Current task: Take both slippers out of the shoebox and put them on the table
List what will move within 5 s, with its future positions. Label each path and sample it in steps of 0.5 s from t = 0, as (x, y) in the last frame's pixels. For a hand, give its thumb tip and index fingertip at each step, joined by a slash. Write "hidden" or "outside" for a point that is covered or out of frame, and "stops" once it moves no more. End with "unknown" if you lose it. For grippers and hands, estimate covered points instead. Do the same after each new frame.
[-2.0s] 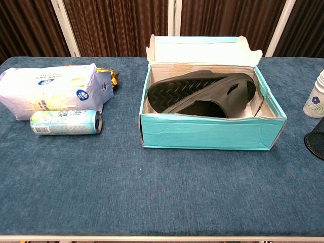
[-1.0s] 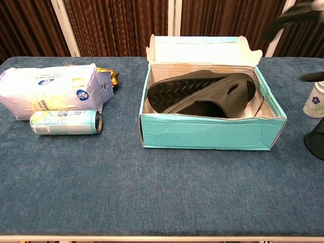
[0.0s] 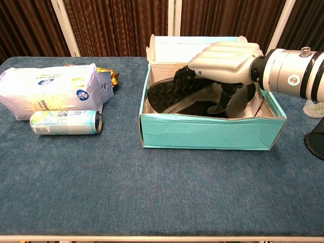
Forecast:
black slipper: (212, 100) (212, 100) (212, 101) (216, 100) (212, 75) (181, 40) (127, 74) (119, 160) (122, 166) (127, 176) (129, 180)
black slipper: (197, 92) (197, 92) (197, 92) (203, 96) stops
turquoise shoebox: (210, 96) (210, 96) (210, 97) (216, 99) stops
right robot hand: (208, 111)/(175, 83) (204, 115)/(172, 90) (215, 123)/(180, 101) (211, 114)/(184, 92) (206, 78)/(187, 55) (182, 44)/(170, 10) (143, 76)/(127, 32) (123, 162)/(106, 121) (110, 157)/(94, 123) (116, 140)/(85, 92) (155, 99)/(122, 55)

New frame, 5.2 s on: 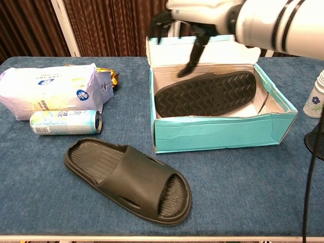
black slipper: (205, 95) (205, 95) (202, 95) (201, 100) (201, 100) (199, 102) (206, 107) (201, 95) (193, 78) (190, 61) (194, 63)
turquoise shoebox: (216, 97) (216, 97) (213, 96) (211, 100) (211, 100) (210, 100) (213, 101) (211, 95) (207, 90) (209, 97) (209, 97)
right robot hand: (178, 76)/(149, 39) (210, 91)/(187, 65) (200, 100)/(180, 75) (201, 104)/(180, 76) (201, 106)/(177, 78) (190, 119)/(171, 89) (198, 123)/(181, 99) (193, 106)/(180, 85) (185, 85)/(175, 65) (181, 65)/(170, 41) (194, 72)/(181, 26)

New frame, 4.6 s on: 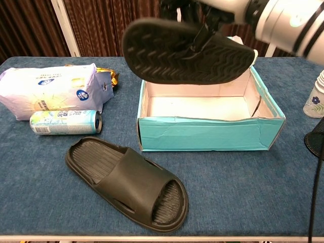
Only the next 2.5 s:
black slipper: (186, 53) (196, 66) (224, 150) (222, 154) (220, 157) (220, 157)
right robot hand: (178, 58)/(167, 29) (197, 76)/(185, 25) (216, 152)/(199, 124) (218, 157)/(180, 112) (235, 146)/(184, 86) (291, 90)/(260, 21)

